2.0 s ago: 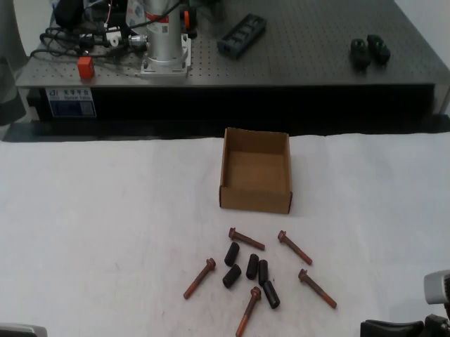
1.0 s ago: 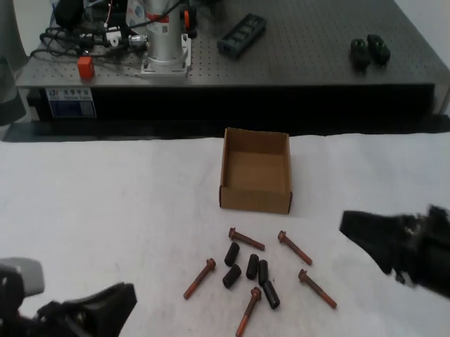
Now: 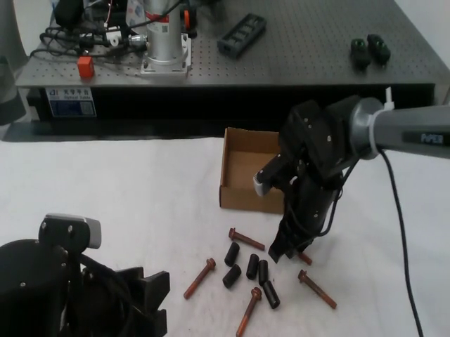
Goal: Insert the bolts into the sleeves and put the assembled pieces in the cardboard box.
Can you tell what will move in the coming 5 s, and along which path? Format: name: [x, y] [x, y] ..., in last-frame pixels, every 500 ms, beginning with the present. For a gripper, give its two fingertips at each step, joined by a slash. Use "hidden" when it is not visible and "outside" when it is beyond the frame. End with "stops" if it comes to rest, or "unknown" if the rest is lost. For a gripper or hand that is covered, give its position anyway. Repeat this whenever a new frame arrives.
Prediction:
rusty bolt: [295, 247] [293, 247] [313, 233] [361, 265] [360, 287] [329, 234] [285, 155] [274, 149] [266, 142] [256, 133] [251, 131]
black sleeve: [232, 276] [232, 276] [232, 276] [232, 276] [232, 276] [231, 253] [255, 214] [263, 204] [259, 178] [253, 145] [252, 125]
left gripper: [139, 273]/[166, 280] [143, 277]/[169, 284] [170, 281]/[192, 287] [206, 265]/[222, 268] [220, 274]/[234, 278] [224, 254]/[238, 258] [253, 215]/[261, 225] [262, 205]/[269, 216] [259, 180]/[266, 190] [253, 148]/[261, 156] [251, 128]/[260, 134]
right gripper: [288, 254]/[304, 245] [289, 251]/[300, 245] [307, 230]/[317, 224] [351, 262]/[362, 255] [351, 281]/[362, 275] [323, 228]/[331, 222] [280, 148]/[288, 142] [269, 140]/[277, 135] [288, 157]/[295, 150] [311, 176]/[318, 168] [332, 204]/[341, 193]

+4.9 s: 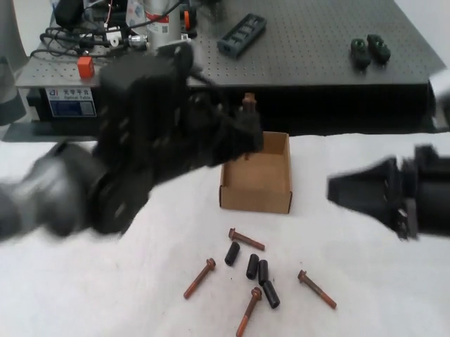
rusty bolt: [248, 126] [262, 154] [275, 173] [281, 176] [281, 176] [281, 176] [280, 176] [280, 176] [280, 176] hidden hidden
rusty bolt: [317, 289] [317, 289] [317, 289] [322, 288] [344, 287] [367, 306] [353, 287] [316, 158] [296, 146] [289, 173] [283, 188]
black sleeve: [249, 119] [263, 149] [275, 169] [281, 172] [281, 172] [281, 172] [280, 172] [280, 172] [280, 172] hidden hidden
black sleeve: [232, 254] [232, 254] [232, 254] [232, 254] [232, 254] [232, 254] [237, 247] [259, 220] [276, 210] [279, 210] [278, 205]
left gripper: [249, 123]/[257, 130] [257, 146]/[271, 150] [252, 143]/[270, 144] [230, 124]/[251, 125] [228, 207]/[245, 212] [226, 250]/[241, 255] [230, 251]/[244, 256] [258, 222]/[266, 231] [276, 213]/[282, 224] [278, 212]/[284, 224] [274, 205]/[282, 215]
right gripper: [330, 192]/[337, 183] [341, 252]/[357, 233] [332, 290]/[352, 272] [314, 292]/[329, 287] [337, 287]/[348, 281] [360, 303]/[371, 296] [343, 284]/[354, 276] [310, 148]/[319, 142] [292, 131]/[300, 125] [282, 160]/[292, 154] [285, 192]/[298, 183]

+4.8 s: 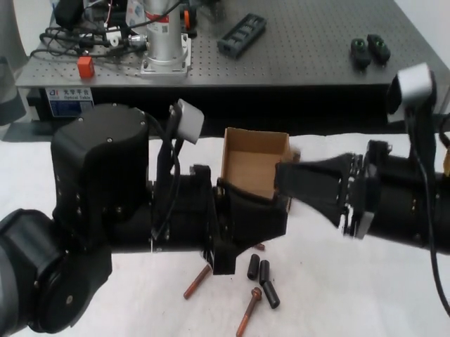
rusty bolt: [285, 190] [280, 186] [274, 181] [269, 178] hidden hidden hidden hidden hidden hidden hidden
rusty bolt: [246, 239] [246, 239] [246, 239] [246, 239] [246, 239] [248, 239] [249, 241] [274, 245] [315, 248] [356, 251] [364, 243]
black sleeve: [279, 210] [275, 198] [272, 186] [269, 176] hidden hidden hidden hidden hidden hidden hidden
black sleeve: [253, 267] [253, 267] [253, 267] [253, 267] [253, 267] [253, 267] [253, 267] [253, 267] [252, 267] [251, 267] [252, 256]
left gripper: [278, 212]/[284, 224] [268, 194]/[280, 202] [259, 176]/[276, 179] [234, 160]/[255, 161] [147, 149]/[171, 156] [132, 169]/[159, 178] [135, 174]/[162, 182] [156, 193]/[181, 200] [190, 224]/[212, 231] [224, 255]/[244, 262] [242, 259]/[259, 265]
right gripper: [276, 179]/[288, 173] [297, 211]/[313, 198] [318, 244]/[338, 223] [318, 264]/[341, 241] [238, 239]/[255, 230] [237, 243]/[248, 234] [240, 244]/[249, 237] [265, 246]/[275, 239] [305, 245]/[316, 238] [345, 245]/[356, 238] [354, 234]/[364, 228]

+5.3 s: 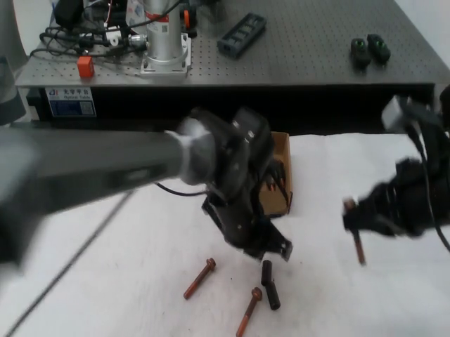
rusty bolt: [355, 232] [299, 117] [286, 107] [286, 117] [274, 115] [263, 115] [262, 160] [262, 177] stops
black sleeve: [255, 245] [282, 203] [282, 177] [278, 165] [270, 136] [263, 113] [262, 160] [262, 176] stops
black sleeve: [273, 296] [273, 296] [273, 296] [273, 296] [273, 296] [273, 296] [273, 296] [273, 296] [273, 294] [275, 290] [333, 272]
left gripper: [247, 249]/[262, 254] [279, 208]/[289, 215] [281, 181]/[290, 189] [276, 169]/[285, 176] [268, 140]/[277, 146] [259, 116]/[269, 120] [255, 156]/[270, 159] [202, 117]/[221, 121] [157, 166]/[177, 171] [172, 203]/[190, 205] [195, 268]/[213, 274]
right gripper: [346, 223]/[356, 217] [292, 107]/[301, 100] [279, 94]/[288, 89] [294, 105]/[303, 99] [336, 105]/[346, 96] [377, 109]/[388, 97] [393, 169]/[408, 148] [325, 257]/[346, 250] [268, 291]/[289, 291] [269, 294]/[285, 296] [326, 274]/[344, 276]

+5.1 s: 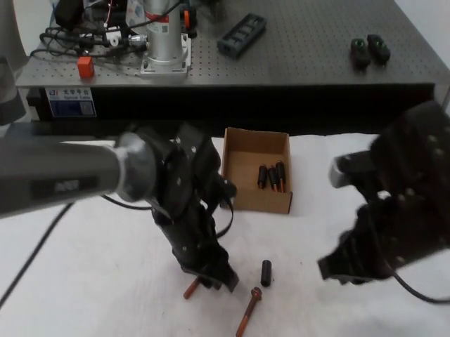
rusty bolt: [200, 278] [200, 276] [243, 132] [254, 139] [256, 137] [255, 133] [254, 130] [263, 127] [284, 115] [262, 157] [269, 181]
black sleeve: [342, 270] [355, 278] [276, 298] [261, 215] [257, 206] [250, 200] [251, 178] [261, 147] [284, 107] [261, 150] [269, 185]
left gripper: [198, 277]/[217, 284] [196, 272]/[207, 278] [243, 114]/[248, 121] [256, 118]/[261, 124] [258, 116]/[263, 122] [257, 112]/[262, 118] [256, 109]/[262, 115] [250, 124]/[257, 131] [234, 156]/[245, 162] [246, 298]/[263, 299] [245, 304]/[258, 309]
right gripper: [335, 271]/[353, 273] [348, 279]/[366, 279] [267, 296]/[275, 288] [251, 211]/[259, 205] [248, 201]/[256, 194] [240, 194]/[248, 188] [242, 173]/[250, 167] [253, 144]/[262, 138] [277, 107]/[287, 103] [255, 150]/[267, 147] [257, 124]/[276, 121]

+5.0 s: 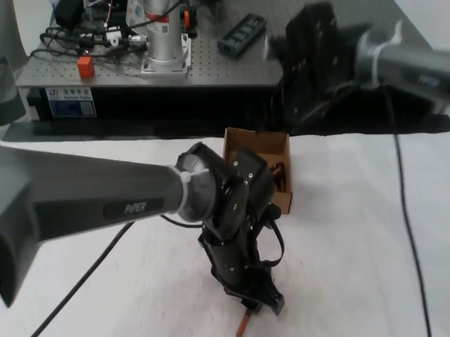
rusty bolt: [249, 312] [239, 310] [238, 309] [213, 289] [140, 246] [172, 228] [204, 209] [236, 190] [237, 193] [238, 190] [236, 179]
black sleeve: [266, 273] [266, 273] [266, 273] [266, 273] [266, 273] [262, 274] [257, 275] [252, 277] [244, 258] [241, 252] [244, 240]
left gripper: [245, 304]/[258, 309] [238, 299]/[250, 304] [235, 308]/[245, 313] [207, 285]/[217, 291] [135, 242]/[147, 246] [170, 221]/[180, 225] [205, 200]/[212, 204] [240, 179]/[245, 183] [241, 180]/[245, 184] [240, 176]/[245, 181] [238, 166]/[243, 170]
right gripper: [257, 124]/[276, 121] [277, 98]/[292, 94] [290, 92]/[308, 87] [296, 207]/[316, 200] [262, 270]/[283, 266] [257, 276]/[273, 271] [251, 283]/[263, 275] [245, 289]/[253, 279] [237, 271]/[245, 262] [234, 266]/[242, 257] [238, 254]/[245, 245]

